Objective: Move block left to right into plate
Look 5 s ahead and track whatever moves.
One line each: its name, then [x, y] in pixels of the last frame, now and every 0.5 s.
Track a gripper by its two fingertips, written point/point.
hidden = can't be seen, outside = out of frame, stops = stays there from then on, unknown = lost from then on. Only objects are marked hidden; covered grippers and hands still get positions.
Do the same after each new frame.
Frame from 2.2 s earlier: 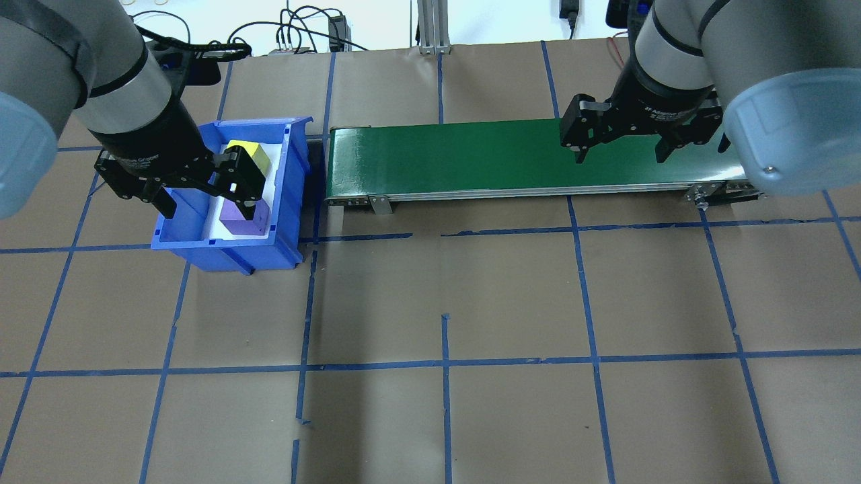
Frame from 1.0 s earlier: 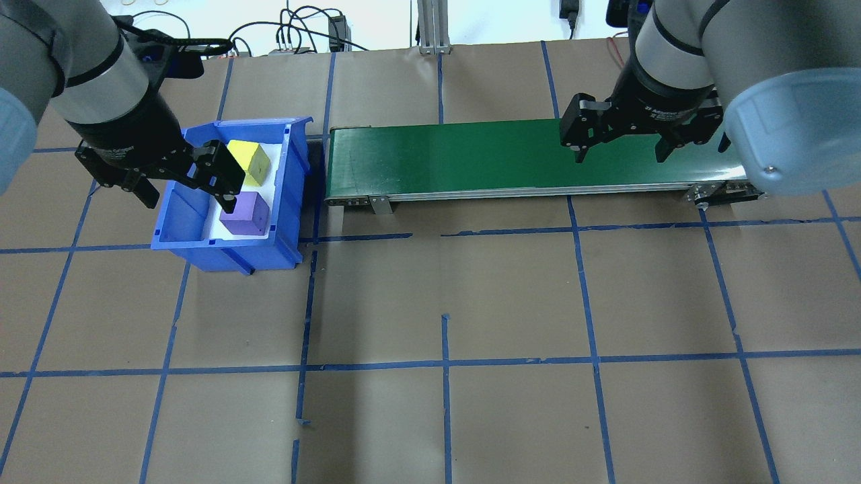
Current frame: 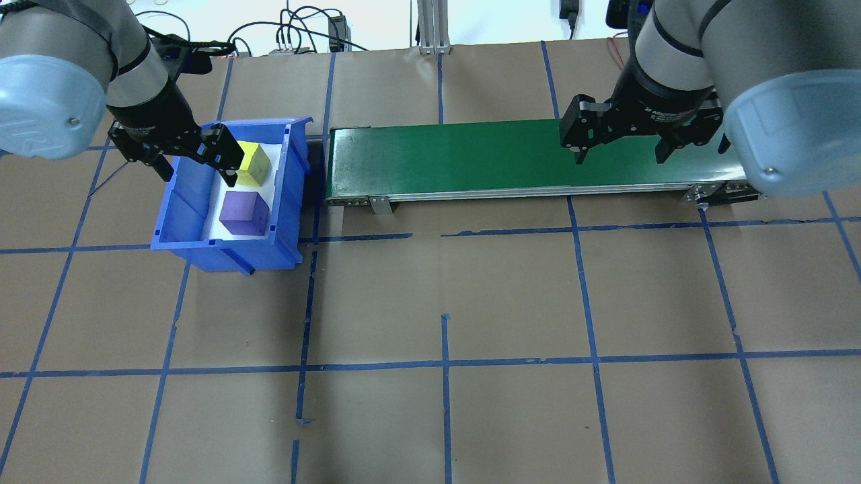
purple block: [243, 212] [243, 212] [243, 212] [243, 212] [243, 212] [238, 209] [226, 182] [273, 148] [323, 125] [358, 138] [379, 147]
robot's left gripper: [172, 177]/[232, 183] [180, 188]/[234, 193] [192, 193]/[243, 198] [202, 199]/[251, 203] [218, 214]/[256, 217] [232, 219]/[246, 220] [215, 188]/[230, 189] [254, 143]/[270, 144] [317, 129]/[331, 129] [330, 145]/[379, 141] [324, 139]/[374, 136]

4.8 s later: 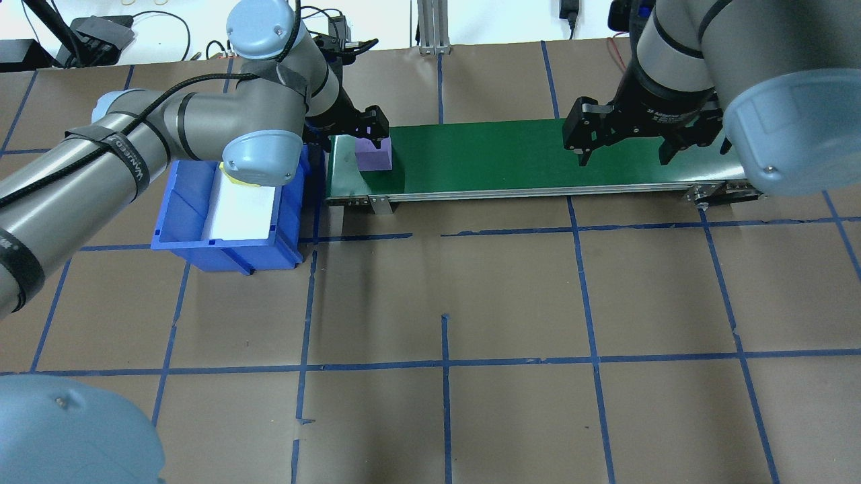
purple block: [373, 148] [390, 147] [406, 146] [424, 145] [443, 144] [459, 144] [478, 143] [496, 142] [513, 142] [532, 140] [550, 139]
yellow block: hidden [245, 163] [245, 163] [245, 163] [245, 163] [243, 162] [240, 151] [259, 119] [306, 126] [335, 138] [346, 144]
robot's left gripper: [330, 147]/[379, 143] [286, 119]/[341, 117] [209, 121]/[264, 121] [211, 141]/[259, 147] [217, 151]/[261, 158] [237, 164]/[257, 168] [231, 154]/[250, 157] [240, 112]/[261, 116] [297, 126]/[318, 128] [329, 137]/[348, 138] [316, 144]/[363, 147]
robot's right gripper: [583, 160]/[658, 159] [583, 160]/[659, 159] [583, 160]/[658, 160] [583, 160]/[659, 160] [584, 161]/[659, 160] [581, 163]/[656, 163] [574, 208]/[643, 205] [571, 227]/[637, 225] [597, 204]/[661, 208] [641, 160]/[697, 173] [671, 152]/[713, 172]

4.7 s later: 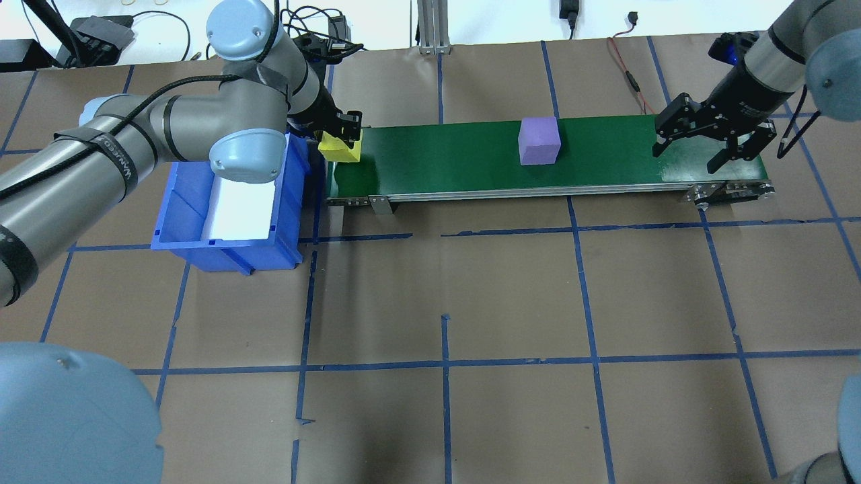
purple block: [540, 140] [557, 139] [574, 138] [593, 138] [612, 137] [630, 137] [648, 136] [667, 135] [683, 134] [693, 135] [704, 136]
yellow block: [340, 142] [350, 145] [360, 148] [378, 146] [396, 145] [413, 145] [431, 144] [449, 143] [467, 142] [485, 142] [502, 141]
robot's left gripper: [331, 143]/[350, 144] [317, 146]/[363, 147] [309, 137]/[358, 135] [231, 141]/[291, 146] [128, 202]/[206, 211] [119, 194]/[201, 203] [126, 193]/[206, 202] [130, 195]/[210, 204] [141, 182]/[218, 190] [139, 173]/[214, 179] [130, 173]/[203, 176]
robot's right gripper: [655, 154]/[706, 170] [679, 149]/[718, 169] [689, 136]/[725, 151] [686, 131]/[720, 147] [676, 137]/[708, 153] [671, 138]/[703, 155] [673, 131]/[706, 150] [672, 128]/[704, 145] [670, 128]/[701, 145] [671, 139]/[692, 149] [686, 145]/[701, 150]

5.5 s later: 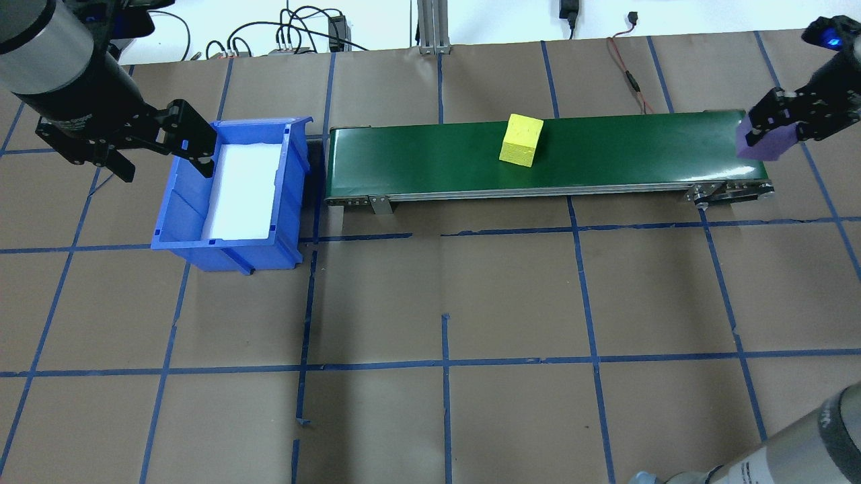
yellow block: [521, 140] [539, 139] [555, 138] [573, 138] [590, 137] [607, 137] [624, 136] [641, 135] [658, 134] [675, 134] [680, 133]
robot's right gripper: [754, 147]/[773, 151] outside outside outside outside outside [768, 148]/[811, 159] [686, 120]/[727, 138] [663, 114]/[702, 134] [658, 119]/[697, 139] [657, 129]/[683, 141]

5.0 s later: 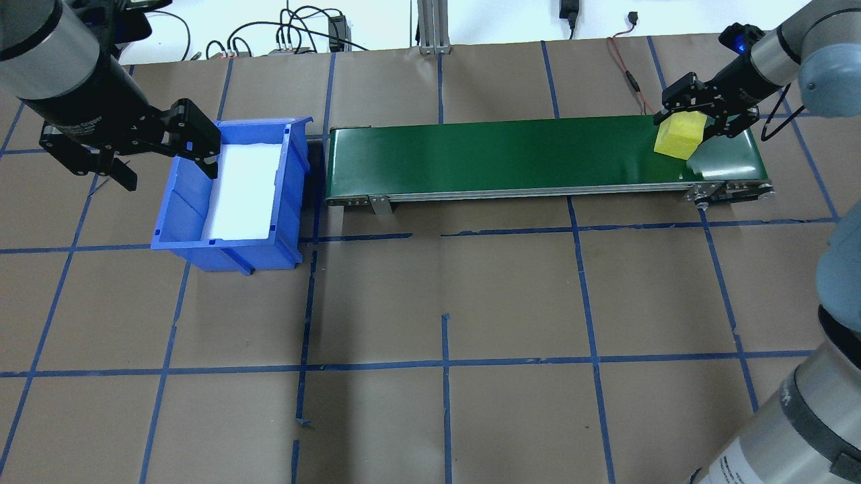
yellow block: [681, 133] [681, 133] [754, 159] hidden hidden hidden hidden hidden hidden hidden hidden
robot's right gripper: [657, 127]/[685, 141] [661, 134]/[679, 143] [716, 145]/[738, 151] outside outside outside outside outside outside [797, 192]/outside [637, 191]/[724, 208]

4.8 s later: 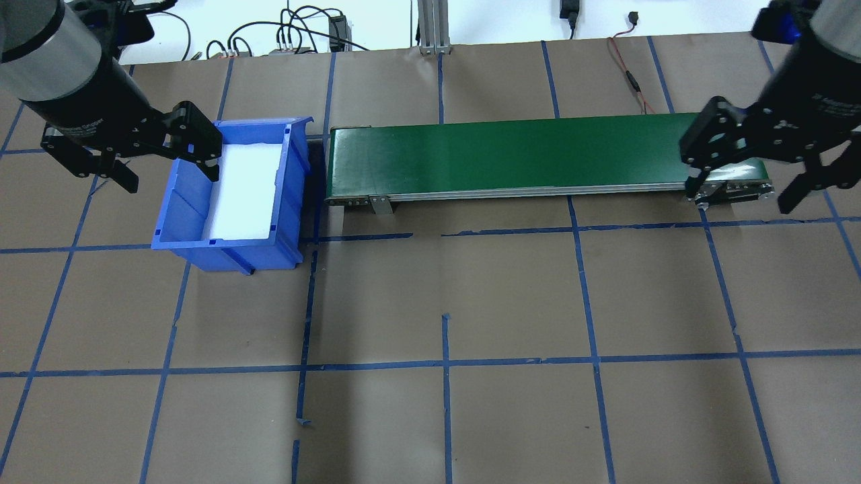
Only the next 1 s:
robot's right gripper: [687, 192]/[775, 208] [590, 163]/[675, 181] [576, 156]/[654, 170]

